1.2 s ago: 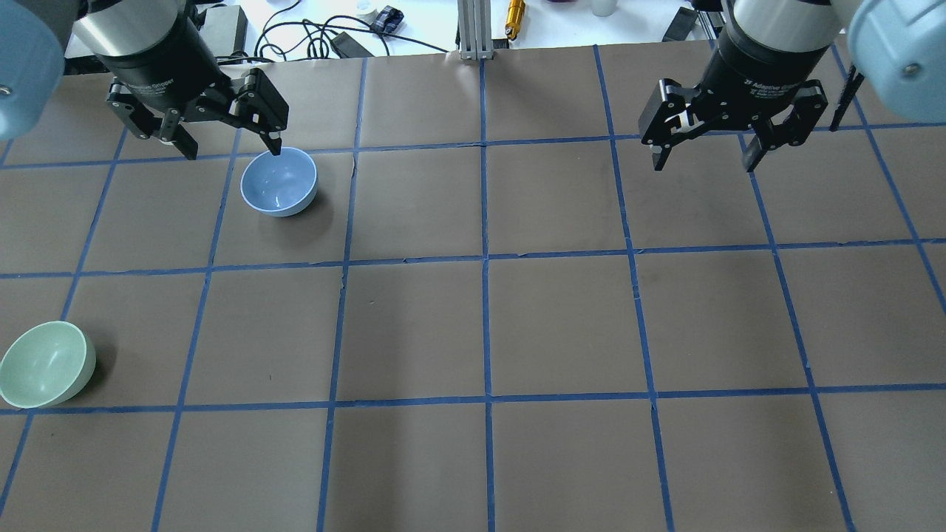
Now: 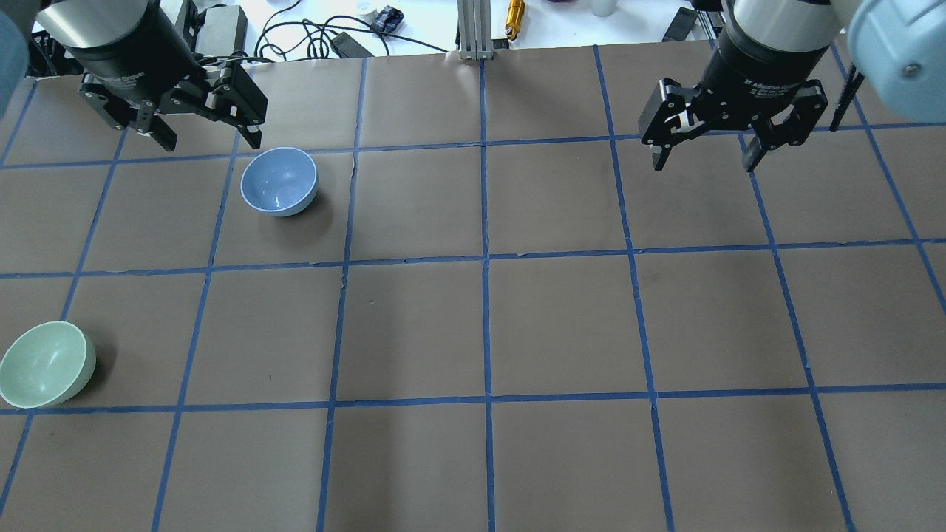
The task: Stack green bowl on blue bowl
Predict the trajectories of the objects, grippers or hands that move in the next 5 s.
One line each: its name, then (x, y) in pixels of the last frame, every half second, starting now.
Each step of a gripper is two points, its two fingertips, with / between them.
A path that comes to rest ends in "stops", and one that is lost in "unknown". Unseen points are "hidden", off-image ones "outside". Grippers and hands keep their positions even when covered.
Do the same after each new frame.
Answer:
green bowl: (47, 364) (47, 364) (47, 364) (47, 364) (47, 364) (48, 364) (52, 365) (48, 350) (49, 327) (117, 237) (196, 170)
robot's left gripper: (178, 146)/(256, 143) (74, 183)/(146, 178) outside/(56, 243) outside/(23, 321) outside/(30, 352) (10, 360)/(40, 362) (17, 361)/(38, 362) (21, 359)/(23, 359) (18, 312)/(21, 312) (108, 219)/(110, 219) (192, 162)/(194, 161)

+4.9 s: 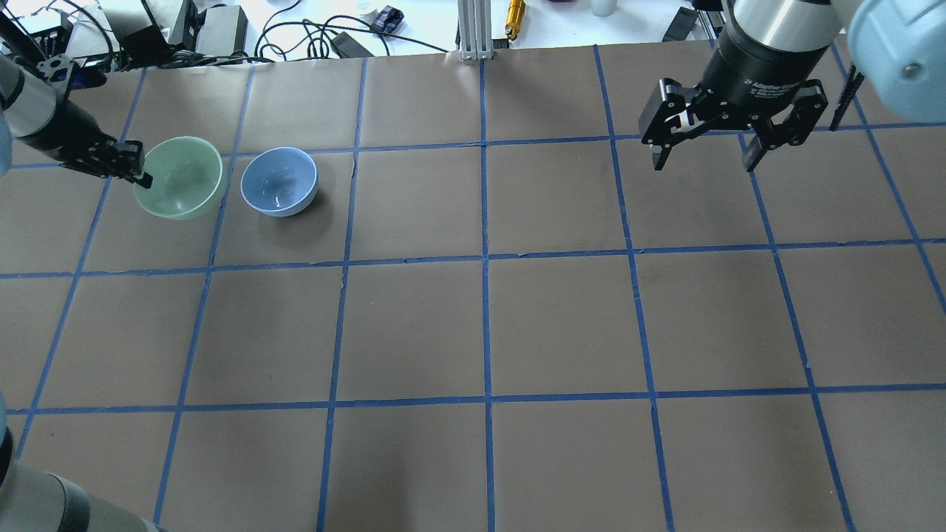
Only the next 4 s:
green bowl: (179, 177) (255, 146) (261, 154) (266, 166) (273, 174) stops
robot's left gripper: (178, 167)/(180, 166) (223, 156)/(225, 156) (225, 166)/(227, 166) (233, 171)/(234, 171) (231, 174)/(244, 172) (221, 159)/(263, 155) (224, 127)/(285, 124) (204, 128)/(277, 123) (187, 139)/(266, 134)

